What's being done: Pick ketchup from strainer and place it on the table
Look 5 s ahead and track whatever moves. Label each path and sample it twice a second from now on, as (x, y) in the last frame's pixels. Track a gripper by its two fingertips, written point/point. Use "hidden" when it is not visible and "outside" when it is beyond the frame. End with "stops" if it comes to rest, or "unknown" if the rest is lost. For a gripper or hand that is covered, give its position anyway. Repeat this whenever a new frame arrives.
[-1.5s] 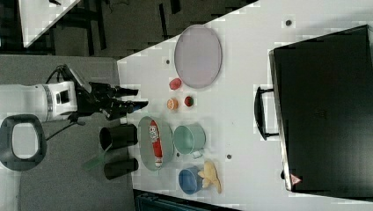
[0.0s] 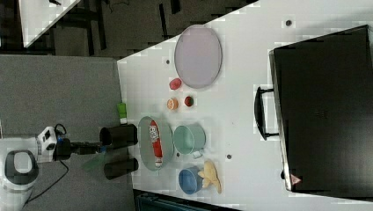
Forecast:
red ketchup bottle: (156, 142) (156, 142) (156, 142) (156, 142) (155, 142) (154, 143) (140, 142) (138, 124) (142, 108) (183, 108) (215, 109)
black robot gripper: (106, 149)/(102, 145) (127, 143)/(123, 140) (142, 139)/(138, 137) (153, 136)/(149, 135) (159, 135)/(155, 134) (157, 136)/(154, 135) (145, 137)/(141, 136) (143, 117)/(139, 115) (149, 100)/(145, 98) (191, 101)/(187, 99) (223, 103)/(218, 101)

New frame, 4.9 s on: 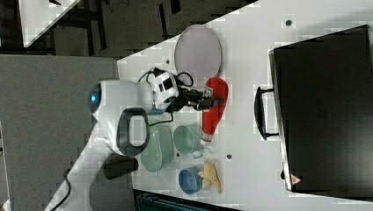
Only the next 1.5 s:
red ketchup bottle: (214, 108) (217, 111) (219, 115) (221, 118)
black robot gripper: (223, 102)/(219, 100) (220, 105)/(215, 104) (218, 107)/(212, 107) (215, 110)/(209, 111)

